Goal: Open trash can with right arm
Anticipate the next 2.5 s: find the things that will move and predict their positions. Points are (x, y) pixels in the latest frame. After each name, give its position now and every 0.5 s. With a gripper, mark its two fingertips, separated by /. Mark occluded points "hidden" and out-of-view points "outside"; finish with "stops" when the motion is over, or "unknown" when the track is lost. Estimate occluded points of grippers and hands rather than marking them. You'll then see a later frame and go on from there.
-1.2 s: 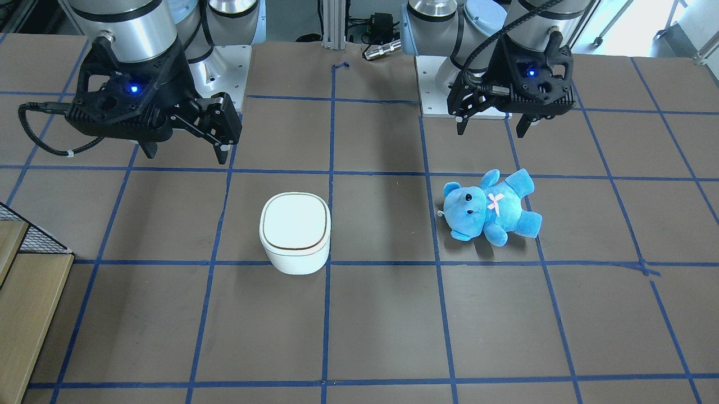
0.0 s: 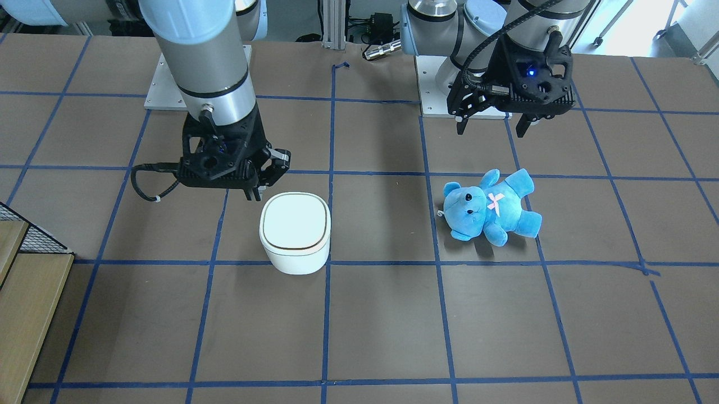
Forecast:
left gripper: (249, 199)/(258, 200) (258, 209)/(266, 210) (266, 219)/(274, 220) (256, 209)/(274, 211) (230, 183)/(268, 186) (204, 158)/(262, 162)

